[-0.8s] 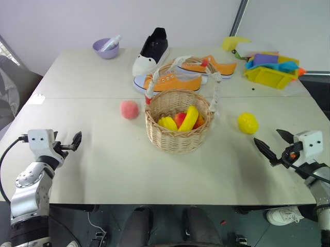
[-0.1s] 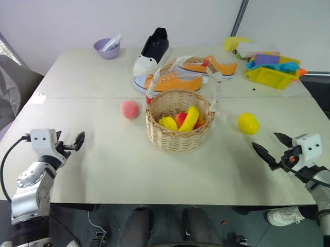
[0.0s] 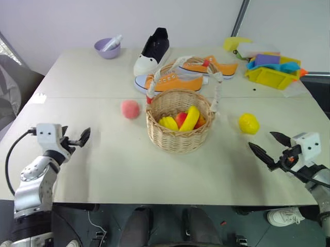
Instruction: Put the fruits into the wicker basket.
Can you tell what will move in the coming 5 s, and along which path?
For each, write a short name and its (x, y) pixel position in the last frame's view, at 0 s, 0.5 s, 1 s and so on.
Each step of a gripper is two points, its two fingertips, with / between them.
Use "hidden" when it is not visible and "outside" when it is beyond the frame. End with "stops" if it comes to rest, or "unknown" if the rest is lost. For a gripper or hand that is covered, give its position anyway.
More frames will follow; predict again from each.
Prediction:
pink peach: (130, 110) (132, 108) (133, 107) (133, 107) (133, 107) (128, 109) (124, 108) (119, 106) (138, 104) (157, 105) (176, 107)
left gripper: (68, 126)/(90, 128) (95, 111)/(115, 117) (121, 98)/(138, 108) (121, 95)/(137, 104) (121, 91)/(137, 101) (123, 91)/(137, 100) (121, 96)/(132, 106) (120, 101)/(126, 111) (133, 101)/(140, 118) (146, 105)/(153, 128) (160, 110)/(166, 138)
right gripper: (248, 142)/(270, 132) (230, 141)/(248, 122) (213, 143)/(228, 116) (209, 145)/(224, 118) (205, 147)/(219, 119) (203, 147)/(217, 118) (202, 145)/(217, 117) (202, 144)/(217, 116) (213, 137)/(229, 115) (223, 130)/(240, 114) (233, 122)/(252, 113)

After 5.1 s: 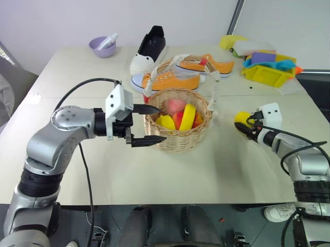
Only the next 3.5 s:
pink peach: (176, 107) (176, 106) (177, 105) (174, 105) (175, 107) (195, 100) (225, 97) (256, 94)
yellow lemon: (244, 121) (212, 115) (181, 110) (159, 108) (160, 110) (181, 104) (211, 97) (240, 90)
wicker basket: (178, 114) (178, 113) (178, 112) (175, 112) (180, 114) (204, 106) (232, 102) (259, 98)
left gripper: (161, 110)/(167, 138) (151, 110)/(158, 136) (141, 110)/(150, 133) (137, 109)/(147, 131) (145, 108)/(156, 130) (148, 109)/(161, 130) (133, 116)/(147, 133) (118, 123)/(134, 136)
right gripper: (234, 122)/(251, 115) (209, 121)/(225, 107) (183, 119)/(200, 99) (191, 122)/(210, 102) (204, 103)/(214, 94) (234, 91)/(240, 89) (244, 112)/(256, 107) (253, 133)/(271, 125)

